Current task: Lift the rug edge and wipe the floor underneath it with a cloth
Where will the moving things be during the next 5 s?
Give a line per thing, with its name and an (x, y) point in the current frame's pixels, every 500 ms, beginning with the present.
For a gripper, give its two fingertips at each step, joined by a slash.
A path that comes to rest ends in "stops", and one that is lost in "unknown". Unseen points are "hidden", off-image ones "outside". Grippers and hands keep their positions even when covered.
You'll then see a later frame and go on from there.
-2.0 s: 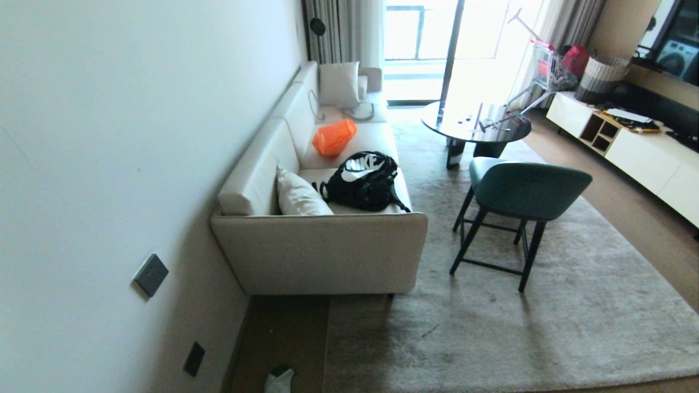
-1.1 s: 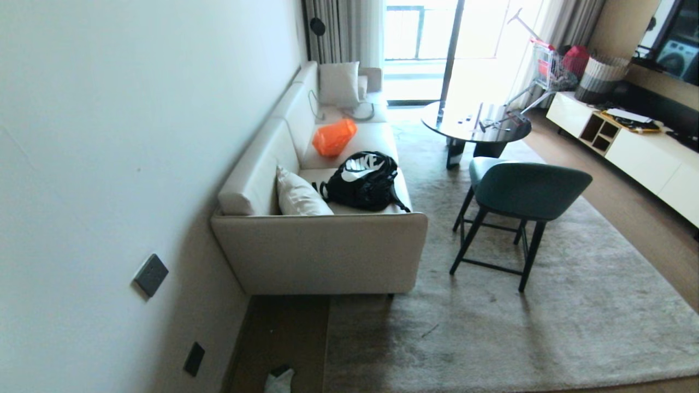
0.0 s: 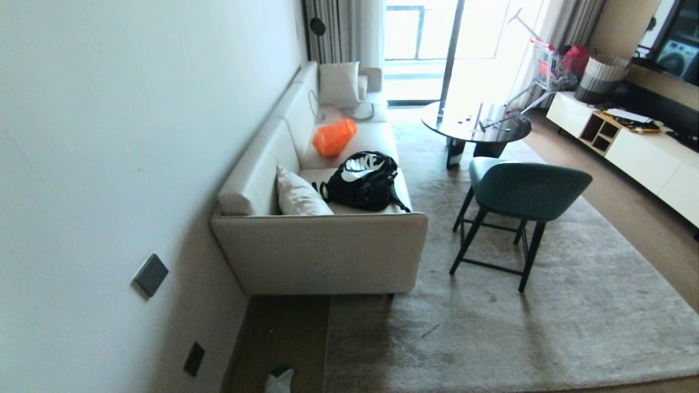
small white cloth with dark edge: (280, 382) (280, 382) (280, 382) (280, 382) (280, 382) (279, 381) (278, 379) (276, 377) (273, 373) (269, 368) (265, 362)

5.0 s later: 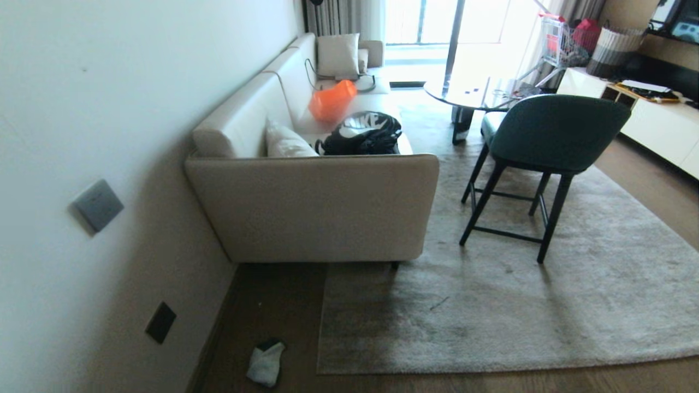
small white cloth with dark edge: (265, 362) (261, 355) (259, 350) stops

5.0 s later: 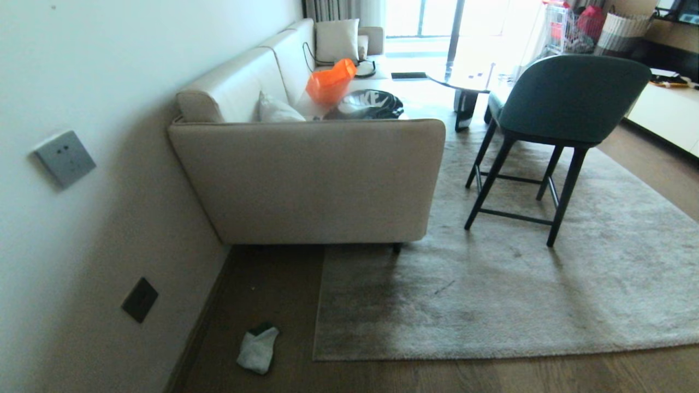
small white cloth with dark edge: (258, 348) (258, 344) (256, 330) (255, 313) (252, 298) (249, 283) (244, 269) (239, 255) (230, 242) (222, 229) (210, 218)

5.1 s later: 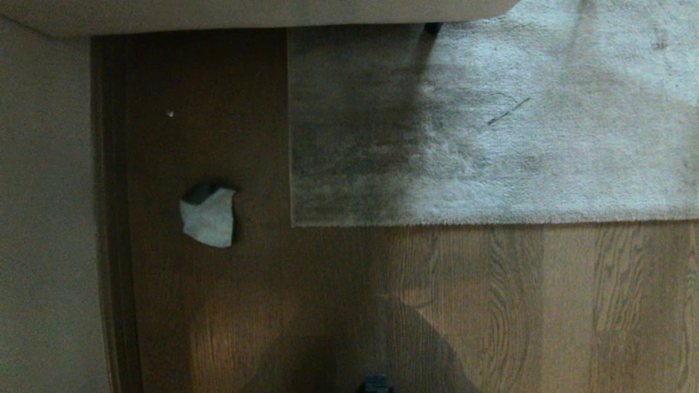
small white cloth with dark edge: (209, 216) (192, 203) (183, 196) (174, 190) stops

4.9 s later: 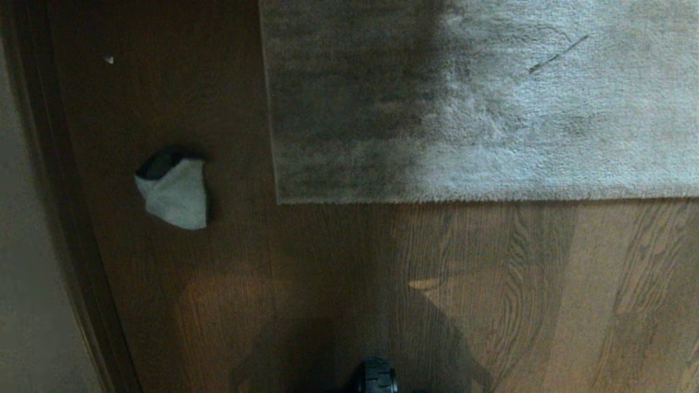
robot's left gripper: outside (6, 349)/(9, 349) (29, 302)/(31, 302) (45, 283)/(48, 282) (49, 253)/(52, 253) (65, 222)/(67, 222) (113, 186)/(114, 186) (116, 186)/(134, 186) (99, 190)/(149, 190) (91, 182)/(153, 181) (100, 178)/(162, 177)

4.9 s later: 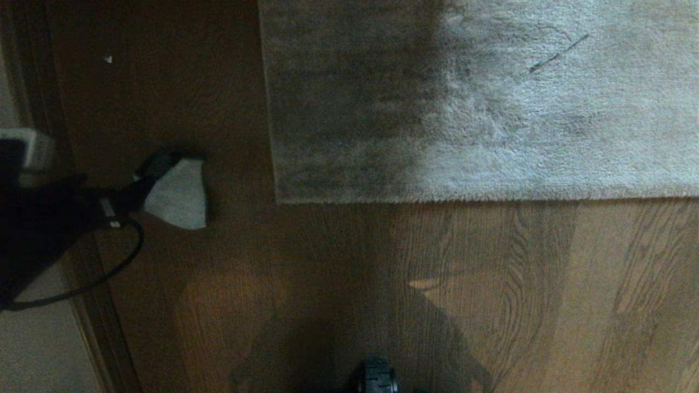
robot's left gripper: (97, 177)/(159, 176) (105, 174)/(167, 173) (114, 173)/(175, 172) (124, 178)/(182, 177) (133, 185)/(189, 184) (138, 185)/(192, 184) (142, 187)/(195, 187) (148, 193)/(199, 193) (151, 192)/(202, 191) (151, 187)/(202, 186) (154, 186)/(201, 186)

